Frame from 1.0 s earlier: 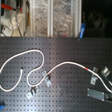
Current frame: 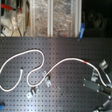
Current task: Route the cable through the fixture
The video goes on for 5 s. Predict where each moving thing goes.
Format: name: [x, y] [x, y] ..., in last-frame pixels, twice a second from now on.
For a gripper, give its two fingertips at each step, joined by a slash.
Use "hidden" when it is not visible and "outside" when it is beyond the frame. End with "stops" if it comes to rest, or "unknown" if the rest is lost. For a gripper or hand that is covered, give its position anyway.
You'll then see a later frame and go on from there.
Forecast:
white cable with red band: [44, 69] [43, 68] [42, 66] [42, 65] stops
robot's right gripper: [105, 85]/[105, 84] [101, 81]/[101, 80] [96, 77]/[96, 76] [92, 75]/[93, 74] [90, 73]/[90, 72] [89, 75]/[89, 74] [88, 73]/[88, 72] [88, 74]/[88, 73] [86, 74]/[86, 73] [85, 74]/[85, 73] [85, 76]/[85, 75]

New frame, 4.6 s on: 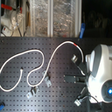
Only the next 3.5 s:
robot's right gripper: [85, 74]/[85, 73] [85, 76]/[85, 75] [86, 77]/[86, 76] [86, 76]/[86, 75] [86, 75]/[86, 74] [85, 75]/[85, 74] [84, 76]/[84, 75] [83, 78]/[83, 77]

